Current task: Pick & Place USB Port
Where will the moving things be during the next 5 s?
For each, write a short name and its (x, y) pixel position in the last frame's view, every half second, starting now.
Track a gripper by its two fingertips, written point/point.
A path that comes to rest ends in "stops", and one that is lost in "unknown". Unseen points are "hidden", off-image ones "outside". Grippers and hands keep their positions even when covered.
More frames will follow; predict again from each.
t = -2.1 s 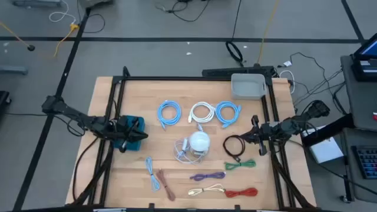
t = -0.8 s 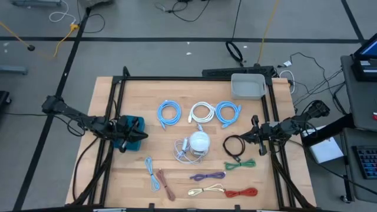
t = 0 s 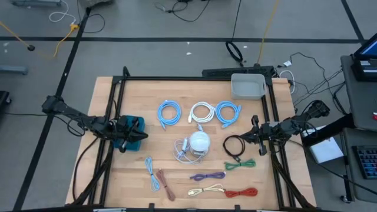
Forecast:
green bundled cable: (240, 164) (240, 164) (240, 164) (240, 164) (240, 164) (240, 164) (240, 164) (240, 164) (240, 164) (240, 164) (236, 154)
robot's left gripper: (148, 136)/(148, 137) (148, 136)/(148, 137) (145, 114)/(145, 115) (137, 109)/(137, 110) (161, 131)/(161, 133) (148, 101)/(149, 102) (145, 99)/(146, 100) (141, 101)/(142, 102) (141, 100)/(142, 101) (142, 105)/(143, 106) (143, 112)/(144, 113)
robot's right gripper: (240, 137)/(240, 137) (242, 134)/(242, 134) (249, 128)/(249, 128) (250, 127)/(250, 127) (243, 132)/(243, 131) (238, 116)/(239, 114) (235, 114)/(237, 109) (240, 144)/(241, 137) (239, 170)/(239, 163) (245, 167)/(246, 161) (245, 160)/(245, 159)

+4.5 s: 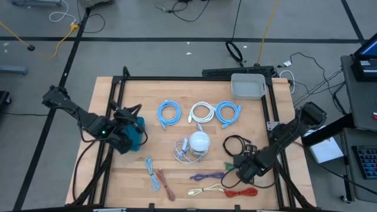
green bundled cable: (240, 164) (236, 154) (231, 143) (215, 141) (199, 139) (190, 139) (190, 140) (191, 141) (192, 142) (194, 143) (195, 145)
black coiled cable: (235, 147) (235, 140) (234, 134) stops
robot's left gripper: (142, 105)/(143, 106) (143, 112)/(144, 113) (143, 115)/(143, 116) (139, 114)/(140, 115) (133, 108)/(133, 108) (103, 67)/(103, 67) (118, 97)/(118, 97) (117, 90)/(117, 90) (90, 64)/(90, 64) (105, 69)/(105, 69) (102, 68)/(102, 68)
robot's right gripper: (245, 167)/(246, 161) (245, 160)/(245, 159) (235, 146)/(235, 146) (197, 147)/(197, 146) (193, 137)/(193, 137) (193, 138)/(193, 137) (193, 138)/(193, 137) (193, 139)/(193, 139) (195, 140)/(195, 139) (197, 142)/(197, 141) (198, 144)/(198, 144)

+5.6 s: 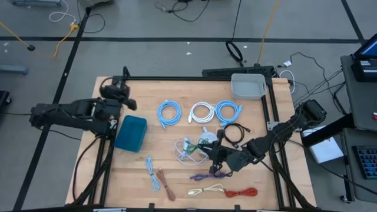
green bundled cable: (195, 147) (195, 147) (194, 146) (191, 140) (188, 134) (186, 129) (185, 127) (184, 125) (169, 110) (145, 114) (133, 131)
robot's left gripper: (133, 88)/(133, 88) (158, 104)/(158, 104) (171, 114)/(171, 115) (182, 119)/(182, 123) (185, 126)/(184, 136) (189, 122)/(188, 132) (189, 123)/(188, 132) (189, 124)/(189, 125) (176, 101)/(177, 101) (145, 110)/(146, 110) (137, 125)/(138, 125)
robot's right gripper: (198, 146)/(198, 145) (199, 146)/(199, 146) (197, 145)/(197, 144) (193, 131)/(193, 131) (192, 129)/(193, 129) (189, 128)/(189, 128) (188, 126)/(188, 125) (187, 126)/(188, 124) (193, 134)/(198, 125) (199, 134)/(204, 126) (200, 134)/(206, 126)

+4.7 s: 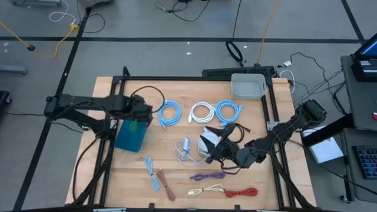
green bundled cable: (135, 122) (132, 137) (133, 140) (135, 141) (136, 140) (136, 140) (136, 140) (136, 140) stops
robot's left gripper: (138, 114)/(138, 114) (135, 130)/(135, 131) (136, 134)/(136, 134) (130, 129)/(135, 133) (150, 105)/(154, 109) (172, 130)/(169, 135) (167, 133)/(167, 134) (154, 127)/(154, 127) (158, 120)/(158, 120) (159, 110)/(159, 110) (158, 116)/(158, 117)
robot's right gripper: (200, 135)/(206, 126) (201, 135)/(206, 127) (201, 136)/(206, 128) (201, 136)/(206, 128) (201, 136)/(206, 128) (201, 137)/(206, 129) (201, 137)/(206, 130) (201, 137)/(206, 130) (202, 138)/(206, 130) (210, 131)/(215, 123) (241, 83)/(249, 79)

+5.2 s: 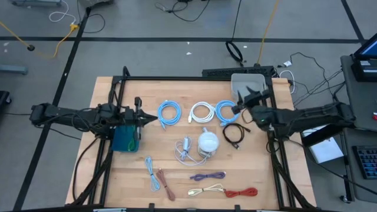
black coiled cable: (234, 134) (234, 134) (234, 134) (235, 134) (235, 133) (235, 132) (229, 119) (236, 90) (244, 89) (252, 88) (250, 86)
robot's right gripper: (237, 91)/(245, 87) (234, 115)/(238, 109) (238, 128)/(242, 122) (238, 128)/(241, 123) (239, 127)/(241, 124) (241, 124)/(241, 124) (237, 110)/(237, 110) (247, 84)/(247, 84) (262, 80)/(262, 80) (261, 85)/(261, 85) (252, 77)/(252, 77)

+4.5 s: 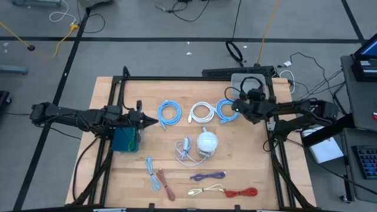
robot's right gripper: (261, 85)/(261, 85) (252, 77)/(252, 77) (256, 77)/(256, 77) (257, 82)/(257, 82) (257, 84)/(257, 84) (251, 85)/(255, 84) (240, 83)/(246, 82) (231, 96)/(236, 92) (231, 137)/(231, 130) (231, 172)/(228, 165) (235, 201)/(234, 194)

